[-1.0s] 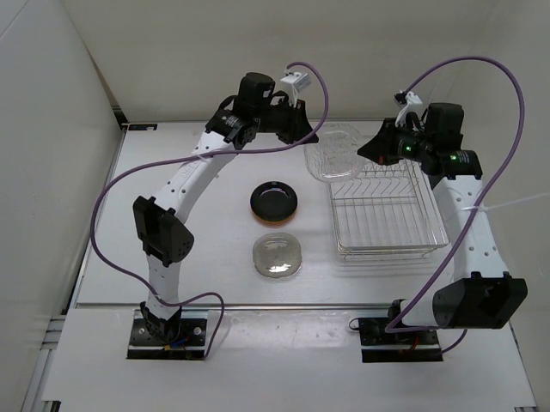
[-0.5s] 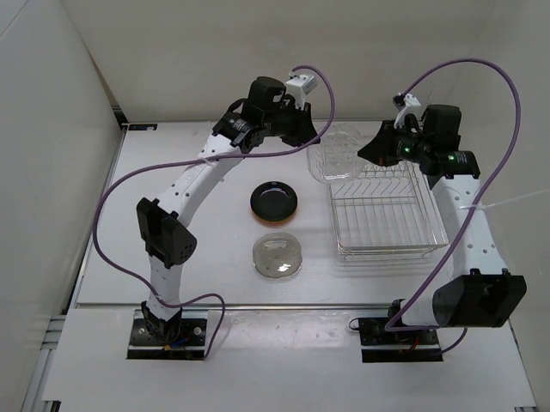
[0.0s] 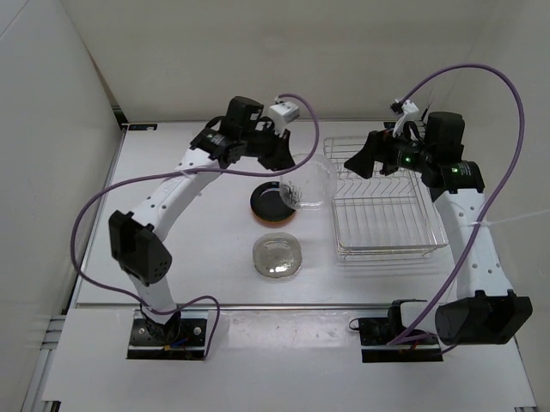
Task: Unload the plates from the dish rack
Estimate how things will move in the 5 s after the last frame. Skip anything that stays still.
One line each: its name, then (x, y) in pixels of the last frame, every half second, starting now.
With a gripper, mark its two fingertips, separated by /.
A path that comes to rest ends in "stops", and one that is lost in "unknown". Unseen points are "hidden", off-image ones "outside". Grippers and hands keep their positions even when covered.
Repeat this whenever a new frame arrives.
clear glass plate: (308, 182) (280, 225) (279, 230) (278, 240) (278, 250) (278, 252) stops
robot's left gripper: (294, 164)/(294, 164) (267, 211)/(268, 212) (265, 220)/(266, 220) (262, 233)/(262, 233) (260, 237)/(261, 237) (261, 238)/(262, 238) (261, 238)/(263, 238) (261, 234)/(265, 235) (261, 232)/(266, 233) (259, 232)/(263, 233) (253, 229)/(266, 233)
robot's right gripper: (345, 162)/(367, 155) (355, 161)/(381, 151) (358, 162)/(385, 152) stops

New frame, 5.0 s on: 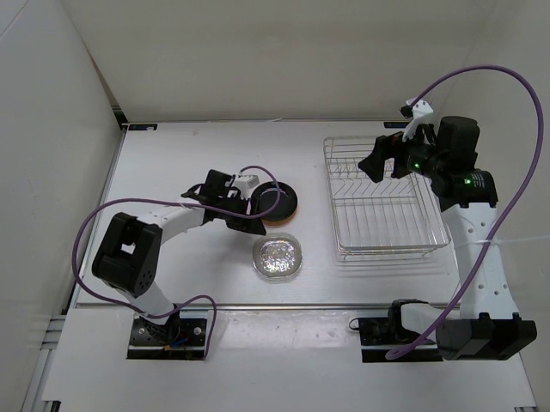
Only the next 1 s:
robot's left gripper: (252, 229)/(266, 233) (207, 172)/(231, 175) (120, 147)/(149, 141)
robot's right gripper: (360, 163)/(387, 152) (367, 161)/(397, 154) (417, 147)/(451, 149)

